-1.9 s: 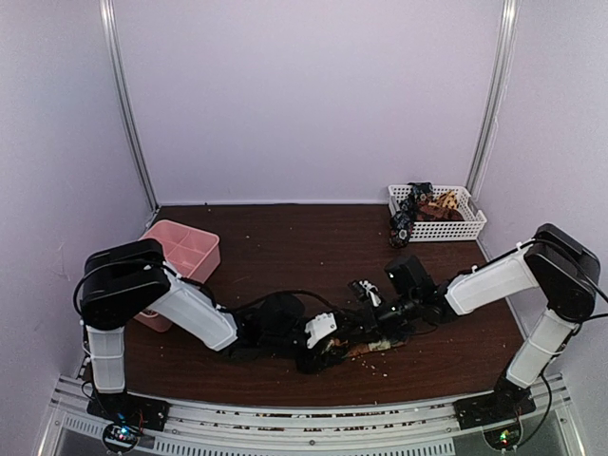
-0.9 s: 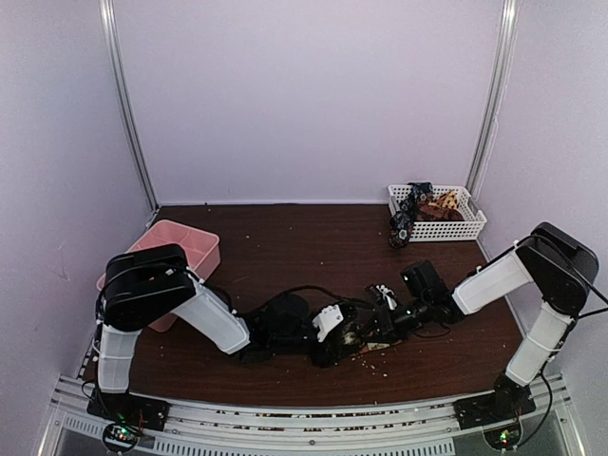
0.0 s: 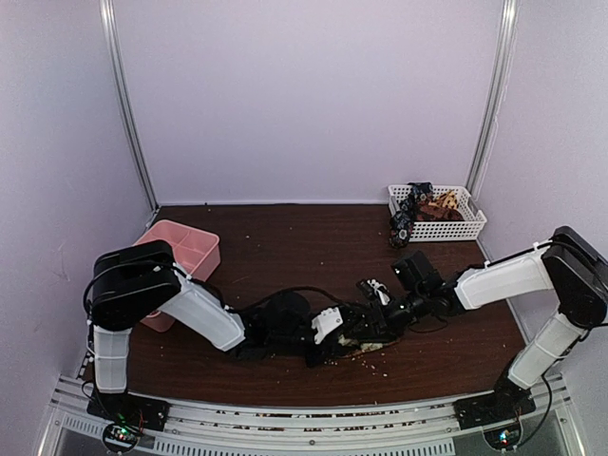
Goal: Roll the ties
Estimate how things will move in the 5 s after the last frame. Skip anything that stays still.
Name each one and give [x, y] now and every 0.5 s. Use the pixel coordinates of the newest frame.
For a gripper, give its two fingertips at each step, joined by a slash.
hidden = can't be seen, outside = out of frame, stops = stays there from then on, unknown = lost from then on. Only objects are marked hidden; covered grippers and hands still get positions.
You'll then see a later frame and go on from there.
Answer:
robot's left gripper: [344, 338]/[349, 351] [340, 333]/[348, 357] [343, 327]/[353, 354] [357, 333]/[362, 346] [354, 341]/[358, 354] [352, 342]/[356, 357] [346, 335]/[354, 364] [359, 332]/[369, 355] [353, 340]/[358, 353] stops
robot's right gripper: [345, 334]/[356, 338] [354, 335]/[355, 335] [367, 336]/[368, 337] [367, 335]/[372, 336] [360, 327]/[374, 331] [357, 338]/[358, 338] [372, 340]/[373, 340] [368, 340]/[369, 340] [363, 332]/[373, 334] [352, 340]/[363, 343] [360, 337]/[361, 338]

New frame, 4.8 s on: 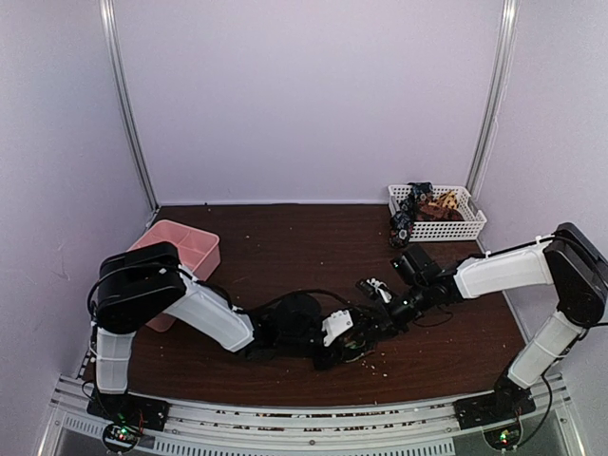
multicolored patterned tie: [356, 346] [357, 345] [357, 344] [357, 345] [357, 346] [355, 347] [354, 346] [352, 343] [350, 337] [344, 317] [336, 276]
robot's left gripper: [351, 338]/[357, 356] [356, 337]/[361, 351] [356, 338]/[360, 351] [356, 338]/[360, 351] [356, 339]/[360, 352] [356, 339]/[360, 352] [347, 337]/[355, 363] [346, 332]/[358, 361] [346, 335]/[355, 358] [315, 310]/[337, 343] [270, 263]/[298, 289]
robot's right gripper: [357, 338]/[358, 338] [363, 337]/[363, 337] [373, 326]/[389, 332] [360, 324]/[374, 332] [359, 332]/[372, 341] [358, 335]/[363, 338] [359, 335]/[360, 335] [358, 335]/[359, 336] [355, 335]/[356, 336] [356, 312]/[357, 313] [352, 262]/[352, 263]

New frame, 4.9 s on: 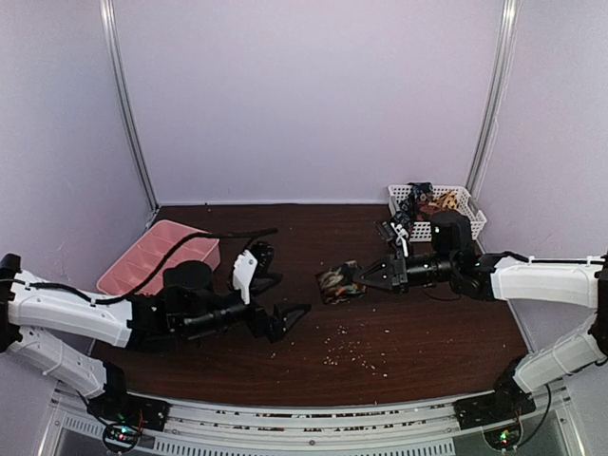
multicolored patterned tie: [340, 282] [326, 257] [313, 240] [307, 246] [306, 247] [306, 248] [305, 250] [263, 241] [194, 241] [152, 263] [156, 278]
robot's left gripper: [281, 277]/[309, 305] [281, 261]/[301, 280] [303, 242]/[316, 254] [314, 245]/[323, 251] [313, 247]/[322, 253] [313, 246]/[319, 248] [311, 247]/[316, 250] [279, 249]/[287, 256] [189, 234]/[200, 244] [149, 260]/[160, 270] [155, 275]/[164, 283]
robot's right gripper: [354, 278]/[355, 279] [344, 237]/[344, 237] [329, 240]/[328, 241] [322, 244]/[322, 245] [321, 248]/[321, 249] [322, 249]/[321, 249] [322, 250]/[322, 250] [327, 247]/[329, 252] [330, 253]/[333, 254] [329, 253]/[327, 255] [330, 258]/[327, 260]

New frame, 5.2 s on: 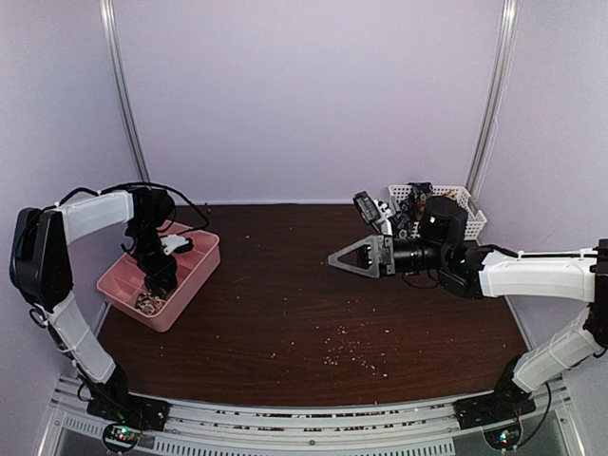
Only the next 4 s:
robot's left gripper: [160, 281]/[169, 289] [163, 292]/[173, 299] [159, 290]/[176, 302] [154, 270]/[175, 285] [162, 286]/[176, 296] [150, 240]/[177, 258] [153, 180]/[186, 189] [274, 247]/[306, 268] [293, 273]/[327, 289]
robot's right gripper: [329, 259]/[327, 262] [329, 260]/[327, 264] [330, 260]/[328, 264] [330, 258]/[328, 263] [329, 255]/[327, 262] [332, 249]/[338, 250] [390, 217]/[419, 215] [403, 265]/[428, 268] [383, 296]/[408, 296]

